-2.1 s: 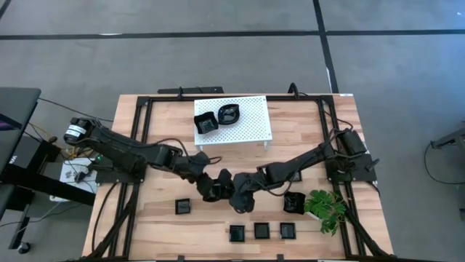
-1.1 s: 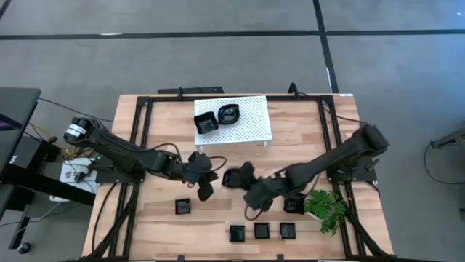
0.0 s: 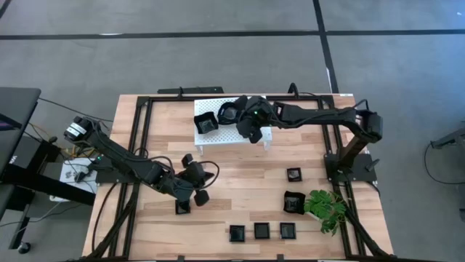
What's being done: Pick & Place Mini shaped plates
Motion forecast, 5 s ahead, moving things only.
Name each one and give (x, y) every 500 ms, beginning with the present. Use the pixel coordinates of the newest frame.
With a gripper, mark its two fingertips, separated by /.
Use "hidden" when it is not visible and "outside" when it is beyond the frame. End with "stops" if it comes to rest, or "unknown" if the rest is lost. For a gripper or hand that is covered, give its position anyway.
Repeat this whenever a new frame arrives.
robot's right gripper: (233, 121)/(233, 121) (234, 122)/(234, 122) (239, 121)/(239, 121) (238, 119)/(238, 119) (237, 120)/(237, 120) (236, 120)/(235, 118) (235, 124)/(233, 121) (235, 126)/(234, 124) (253, 161)/(251, 158) (264, 206)/(259, 198) (267, 228)/(262, 218)

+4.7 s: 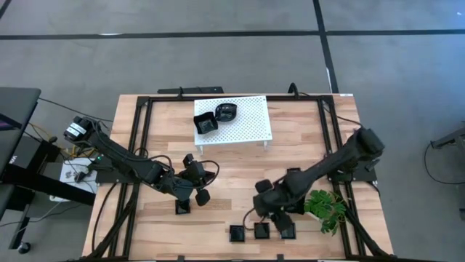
black square mini plate: (262, 231) (262, 231) (262, 231) (262, 227) (264, 198) (256, 130) (254, 118) (253, 120) stops
robot's right gripper: (268, 218)/(263, 207) (266, 229)/(263, 219) (265, 225)/(264, 223) (264, 223)/(264, 223) (266, 192)/(266, 192) (261, 126)/(261, 125) (260, 116)/(260, 116) (258, 118)/(258, 117) (254, 117)/(255, 115) (264, 137)/(263, 133) (284, 177)/(283, 173)

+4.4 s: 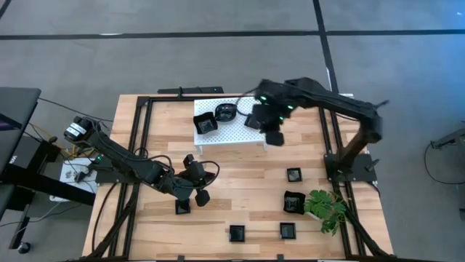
black square mini plate: (294, 175) (294, 175) (294, 175) (294, 175) (294, 175) (294, 175) (292, 173) (275, 172) (264, 164) (260, 146) (256, 127)
robot's right gripper: (260, 132)/(260, 129) (282, 172)/(281, 168) (284, 182)/(283, 178) (300, 174)/(300, 166) (298, 171)/(299, 164) (295, 171)/(296, 165) (296, 170)/(296, 168) (288, 173)/(288, 172) (261, 154)/(261, 154) (263, 119)/(263, 119) (260, 123)/(260, 123)

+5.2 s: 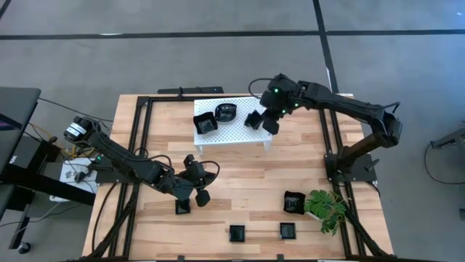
robot's left gripper: (216, 175)/(216, 177) (216, 175)/(216, 176) (216, 175)/(216, 176) (216, 175)/(216, 176) (216, 175)/(216, 176) (216, 175)/(216, 176) (216, 175)/(216, 176) (217, 181)/(217, 183) (217, 188)/(217, 193) (190, 212)/(190, 217) (184, 217)/(185, 221)
robot's right gripper: (260, 119)/(260, 119) (262, 118)/(262, 118) (262, 117)/(262, 117) (260, 119)/(260, 119) (259, 119)/(259, 119) (258, 120)/(259, 117) (260, 123)/(260, 118) (278, 164)/(276, 158) (272, 175)/(270, 169) (257, 177)/(255, 171) (249, 180)/(246, 173)

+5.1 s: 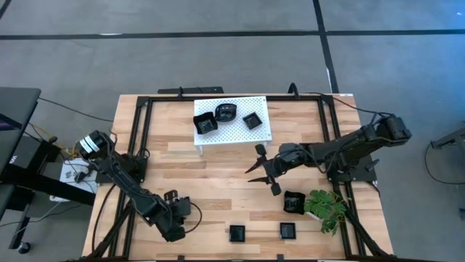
black square mini plate: (183, 207) (183, 205) (182, 203) (196, 199) (209, 196) (215, 196) (218, 194) (219, 193) (218, 193) (220, 205) (221, 212)
robot's left gripper: (184, 215)/(185, 219) (187, 213)/(188, 217) (184, 207)/(185, 213) (187, 207)/(187, 207) (211, 206)/(211, 207) (216, 200)/(216, 201) (216, 202)/(216, 202) (219, 197)/(219, 198) (219, 198)/(219, 199) (219, 193)/(219, 197) (219, 192)/(219, 197)
robot's right gripper: (247, 181)/(245, 173) (244, 180)/(241, 173) (243, 179)/(240, 171) (244, 181)/(240, 170) (238, 194)/(233, 183) (226, 201)/(222, 193) (223, 199)/(220, 193) (223, 197)/(221, 193) (223, 196)/(221, 194) (225, 196)/(224, 194) (233, 213)/(230, 209)

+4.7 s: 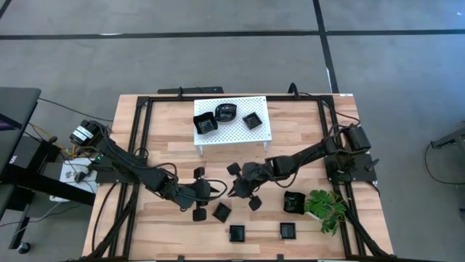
black square mini plate: (222, 213) (221, 212) (221, 212) (234, 176) (245, 146) (247, 137) (250, 127) (251, 120) stops
robot's right gripper: (227, 197)/(227, 196) (229, 217)/(225, 212) (227, 216)/(225, 214) (234, 206)/(233, 206) (247, 145)/(247, 145) (256, 126)/(256, 126) (254, 124)/(254, 124) (254, 126)/(254, 123) (252, 156)/(251, 153) (253, 202)/(252, 200) (240, 226)/(239, 223)

